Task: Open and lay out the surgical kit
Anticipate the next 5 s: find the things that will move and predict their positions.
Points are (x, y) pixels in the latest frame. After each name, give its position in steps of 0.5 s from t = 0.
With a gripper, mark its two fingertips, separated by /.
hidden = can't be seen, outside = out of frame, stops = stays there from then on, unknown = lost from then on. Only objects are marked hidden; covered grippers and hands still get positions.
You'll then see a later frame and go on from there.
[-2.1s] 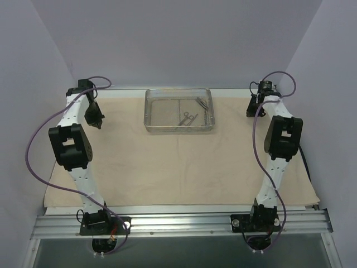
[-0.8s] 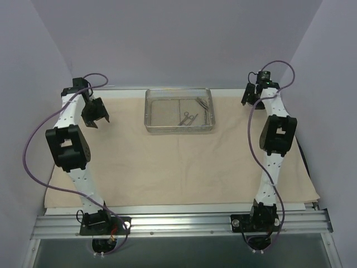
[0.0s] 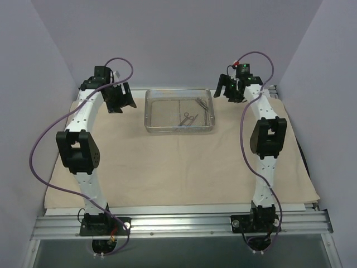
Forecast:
wire mesh tray: (179, 111) (179, 111) (179, 111) (179, 111) (165, 111) (133, 120) (116, 128) (106, 140) (102, 147) stops
ring-handled steel forceps: (191, 122) (191, 122) (191, 122) (191, 122) (177, 123) (147, 131) (130, 139) (119, 152) (115, 159) stops
steel surgical scissors: (185, 119) (185, 119) (185, 119) (185, 119) (171, 120) (141, 128) (126, 133) (119, 140) (115, 143) stops
bundle of steel tweezers: (202, 103) (202, 103) (202, 103) (202, 103) (190, 104) (160, 112) (143, 120) (133, 130) (128, 135) stops
robot's left gripper: (123, 111)/(135, 106) (136, 112)/(147, 108) (140, 113)/(150, 111) (148, 114)/(148, 114) (137, 115)/(138, 115) (92, 120)/(92, 120) (75, 135)/(75, 135) (65, 137)/(77, 131) (59, 127)/(76, 120) (77, 125)/(94, 119) (85, 116)/(102, 110)
robot's right gripper: (214, 96)/(229, 100) (203, 102)/(214, 104) (206, 111)/(213, 112) (208, 113)/(212, 113) (199, 115)/(203, 115) (161, 120)/(165, 119) (143, 132)/(148, 131) (135, 141)/(142, 140) (131, 130)/(146, 126) (132, 133)/(144, 130) (133, 140)/(140, 139)

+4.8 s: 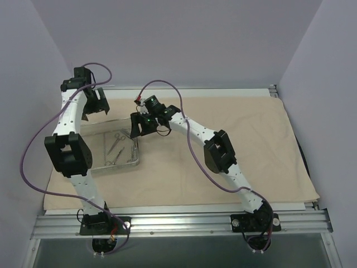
ring-handled steel forceps: (115, 159) (115, 159) (115, 161) (114, 166) (117, 165) (117, 165) (117, 165) (117, 165) (118, 164) (119, 154) (135, 142)
robot's left gripper: (88, 120)/(105, 114) (86, 114)/(103, 108) (86, 110)/(104, 105) (90, 113)/(107, 106) (107, 135)/(122, 133) (113, 148)/(125, 147) (118, 155)/(126, 155) (119, 158)/(123, 158) (120, 158)/(121, 158) (116, 145)/(116, 145) (132, 129)/(132, 129)
robot's right gripper: (131, 137)/(141, 135) (133, 140)/(136, 140) (134, 145)/(138, 145) (131, 154)/(142, 150) (170, 118)/(188, 116) (170, 124)/(186, 121) (171, 127)/(187, 125) (175, 130)/(191, 128) (175, 129)/(191, 128) (173, 125)/(189, 124) (158, 131)/(168, 127)

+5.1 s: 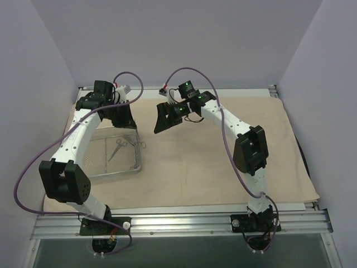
ring-handled steel forceps: (139, 138) (160, 142) (170, 145) (174, 145) (174, 145) (174, 145) (176, 144) (178, 143) (181, 141) stops
robot's left gripper: (136, 127)/(136, 127) (149, 124)/(149, 124) (151, 126)/(152, 126) (136, 131)/(138, 130) (126, 131)/(130, 130) (121, 133)/(125, 132) (119, 133)/(123, 132) (117, 134)/(120, 132) stops
robot's right gripper: (155, 132)/(164, 128) (152, 132)/(158, 129) (160, 130)/(168, 127) (166, 137)/(170, 135) (172, 141)/(178, 139) (171, 143)/(176, 141) (173, 143)/(175, 142) (174, 141)/(177, 140) (178, 137)/(180, 136) stops

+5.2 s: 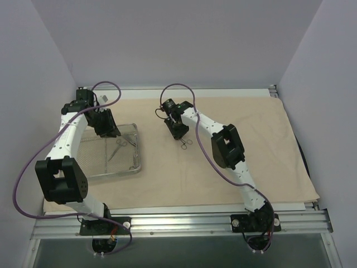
ring-handled steel forceps: (182, 140) (190, 139) (217, 140) (243, 148) (253, 155) stops
steel surgical scissors: (117, 149) (117, 149) (117, 149) (117, 149) (117, 149) (117, 149) (117, 149) (117, 149) (115, 149) (117, 146) (127, 136)
robot's left gripper: (117, 136)/(120, 134) (116, 136)/(120, 134) (116, 137)/(119, 135) (115, 137)/(119, 136) (114, 138)/(120, 135) (113, 141)/(119, 138) (111, 146)/(115, 146) (113, 148)/(120, 147) (117, 149)/(117, 149) (113, 141)/(113, 141) (129, 132)/(129, 132)
robot's right gripper: (177, 139)/(181, 137) (180, 138)/(182, 137) (218, 134)/(221, 133) (249, 148)/(252, 148) (251, 150)/(255, 150) (234, 125)/(246, 123) (222, 103)/(243, 104) (218, 105)/(238, 105) (216, 108)/(236, 108) (207, 110)/(227, 109) (173, 117)/(190, 112)

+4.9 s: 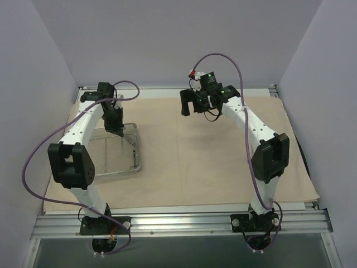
steel surgical scissors: (122, 138) (142, 130) (149, 126) (153, 124) (157, 127) (159, 115) (159, 110) (154, 111) (159, 114) (162, 117) (167, 107)
robot's left gripper: (123, 135)/(123, 135) (142, 127)/(142, 127) (149, 124)/(149, 124) (154, 121)/(154, 121) (155, 123)/(160, 123) (150, 126)/(160, 126) (161, 122)/(161, 122) (154, 125)/(154, 125) (159, 128)/(159, 128) (161, 131)/(162, 131) (159, 121)/(166, 120)
robot's right gripper: (182, 114)/(200, 109) (162, 109)/(174, 109) (154, 110)/(163, 111) (154, 113)/(160, 113) (156, 117)/(157, 117) (164, 106)/(165, 107) (160, 99)/(162, 100) (172, 108)/(180, 110) (161, 103)/(169, 107) (158, 106)/(159, 107) (167, 99)/(167, 100)

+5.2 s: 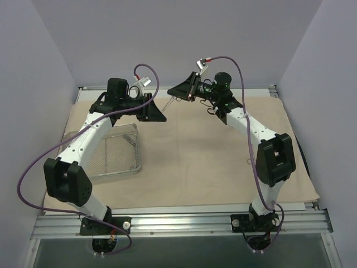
steel surgical scissors: (169, 104) (165, 106) hidden hidden hidden hidden hidden hidden hidden (234, 152) (238, 154)
robot's left gripper: (163, 119)/(166, 119) (162, 121)/(162, 121) (162, 135)/(162, 135) (169, 144)/(169, 144) (171, 147)/(171, 147) (172, 147)/(172, 147) (165, 141)/(170, 140) (141, 127)/(149, 126) (138, 127)/(146, 125) (132, 127)/(139, 123) (129, 129)/(135, 124)
robot's right gripper: (168, 92)/(168, 92) (170, 97)/(178, 99) (168, 143)/(173, 127) (179, 138)/(180, 127) (178, 138)/(178, 128) (178, 137)/(178, 131) (182, 138)/(182, 136) (205, 139)/(206, 138) (229, 144)/(230, 143) (234, 152)/(235, 151) (239, 152)/(240, 152)

